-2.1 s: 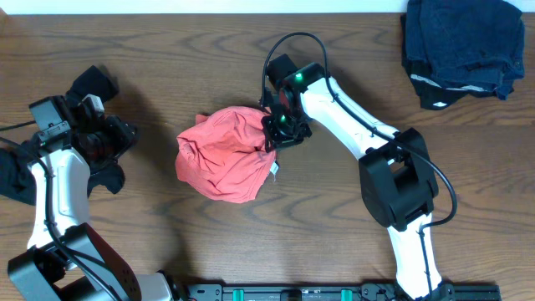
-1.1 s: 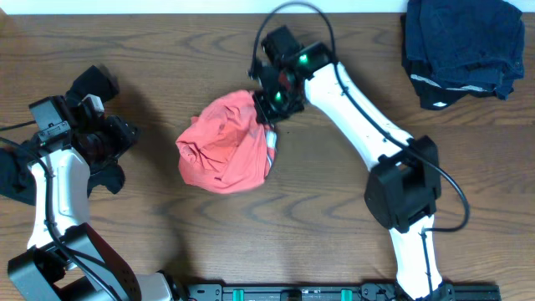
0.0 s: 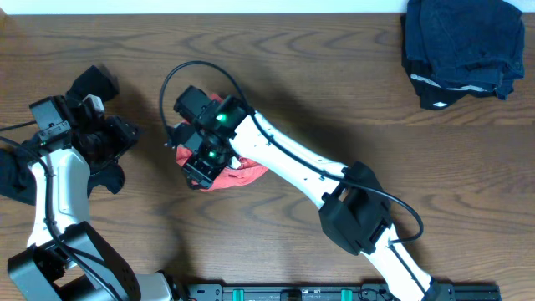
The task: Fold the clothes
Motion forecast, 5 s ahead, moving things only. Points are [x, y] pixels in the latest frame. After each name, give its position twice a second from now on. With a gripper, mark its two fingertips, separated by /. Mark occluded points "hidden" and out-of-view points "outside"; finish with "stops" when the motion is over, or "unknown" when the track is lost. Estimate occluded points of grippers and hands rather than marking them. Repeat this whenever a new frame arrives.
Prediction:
red printed T-shirt: [220, 150] [220, 150] [220, 150] [220, 150] [220, 150] [215, 150] [213, 150] [213, 150] [213, 149] [212, 150] [209, 155]
robot's left gripper: [130, 137]/[140, 129] [129, 136]/[140, 128] [129, 136]/[139, 127] [126, 136]/[137, 127] [122, 133]/[133, 125] [119, 130]/[131, 122] stops
robot's right gripper: [192, 186]/[206, 169] [214, 123]/[229, 109] [211, 121]/[222, 110] [210, 127]/[217, 120] [189, 129]/[189, 129] [165, 157]/[167, 154] [173, 194]/[184, 173] [239, 155]/[255, 136] [252, 178]/[259, 159] [248, 178]/[248, 177] [201, 195]/[201, 195]

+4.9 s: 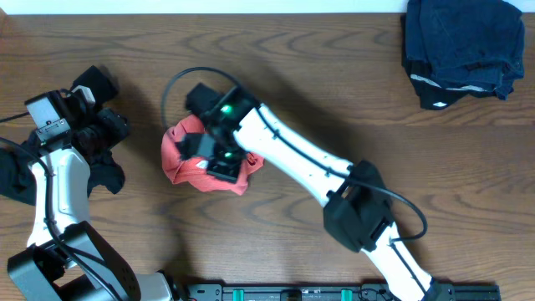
red printed T-shirt: [211, 152] [203, 161] [206, 163] [206, 163] [206, 163] [217, 154] [230, 143] [241, 135] [244, 132] [239, 138] [230, 147]
robot's right gripper: [215, 180]/[215, 180] [190, 221]/[192, 209] [207, 160]/[219, 132] [239, 144]/[239, 144] [235, 156]/[235, 156] [250, 174]/[250, 174] [258, 141]/[260, 138] [281, 97]/[296, 85] [229, 129]/[244, 105] [218, 152]/[225, 143] [185, 174]/[190, 164]

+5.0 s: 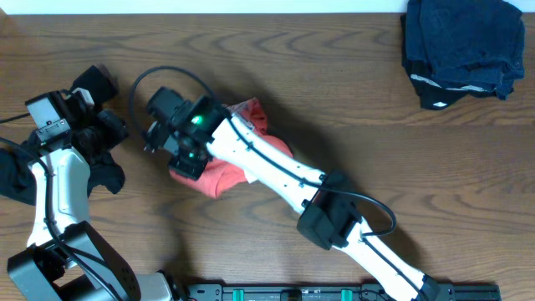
red printed T-shirt: [230, 147] [227, 151] [227, 151] [228, 147] [246, 113] [248, 107] [246, 109] [248, 106] [265, 91] [281, 76] [312, 53]
robot's right gripper: [185, 174]/[190, 164] [219, 164]/[235, 134] [238, 142]/[245, 135] [246, 150]/[258, 135] [266, 113]/[285, 97] [269, 75]/[305, 77] [275, 108]/[303, 124] [243, 118]/[267, 132] [242, 115]/[243, 115] [283, 87]/[284, 87] [304, 43]/[304, 43]

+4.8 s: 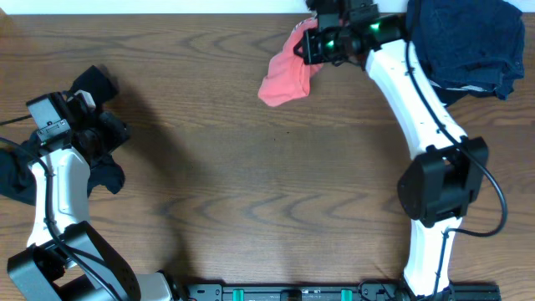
red printed T-shirt: [291, 67] [343, 32] [395, 4] hidden [447, 15] [453, 18] [463, 23] [463, 23] [461, 23] stops
robot's left gripper: [116, 133]/[128, 124] [115, 133]/[127, 125] [114, 134]/[126, 125] [114, 134]/[126, 125] [113, 136]/[125, 127] [113, 136]/[125, 127] [113, 136]/[125, 127] [113, 136]/[125, 127] [113, 136]/[125, 127] [113, 136]/[125, 128] [104, 143]/[134, 121]
robot's right gripper: [298, 49]/[299, 49] [336, 12]/[337, 12] outside outside outside [480, 25]/[489, 30] [506, 37]/[515, 46] [493, 1]/outside outside [445, 15]/[477, 17] [448, 16]/[481, 20]

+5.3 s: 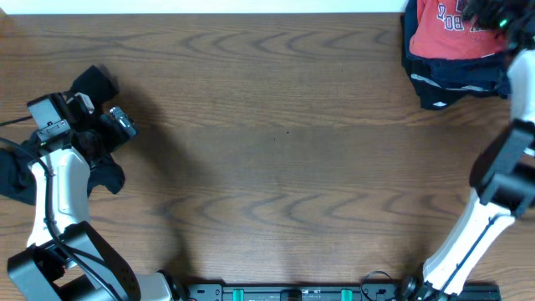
robot's left gripper: [104, 143]/[134, 121] [104, 143]/[134, 121] [104, 143]/[134, 121] [104, 143]/[134, 121] [104, 143]/[134, 121] [104, 143]/[134, 121] [104, 143]/[134, 121] [104, 143]/[134, 121] [104, 143]/[134, 121] [104, 143]/[134, 121] [105, 130]/[137, 110]
robot's right gripper: outside outside [369, 16]/[413, 8] [368, 35]/[414, 27] [362, 92]/[407, 79] [366, 153]/[412, 137] [365, 174]/[409, 158] [369, 176]/[415, 162] stops

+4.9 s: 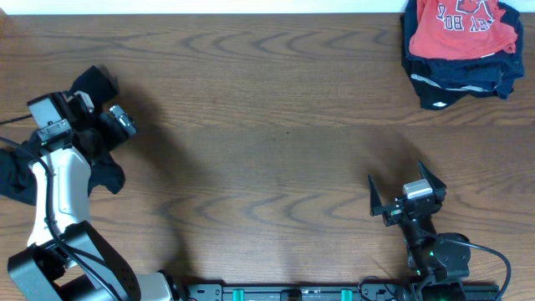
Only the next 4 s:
robot's left gripper: [104, 139]/[134, 118] [142, 105]/[181, 103] [152, 141]/[195, 145] [148, 160]/[191, 161] [140, 166]/[184, 164] [138, 170]/[182, 167] stops

